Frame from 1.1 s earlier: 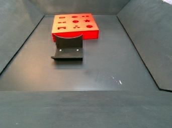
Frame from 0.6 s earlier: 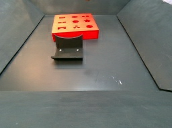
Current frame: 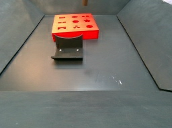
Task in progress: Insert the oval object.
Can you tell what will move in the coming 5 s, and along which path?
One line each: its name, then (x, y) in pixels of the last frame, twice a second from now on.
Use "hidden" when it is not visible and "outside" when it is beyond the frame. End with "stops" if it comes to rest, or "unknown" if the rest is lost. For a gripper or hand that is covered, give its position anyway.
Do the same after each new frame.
brown oval peg: (85, 3) (83, 3) (82, 3) (81, 3) (82, 3) (84, 3) (85, 5) (83, 6) (79, 6) (75, 6) (74, 7)

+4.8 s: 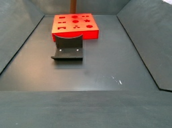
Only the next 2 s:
brown oval peg: (73, 7) (75, 8) (78, 8) (76, 8) (74, 8)

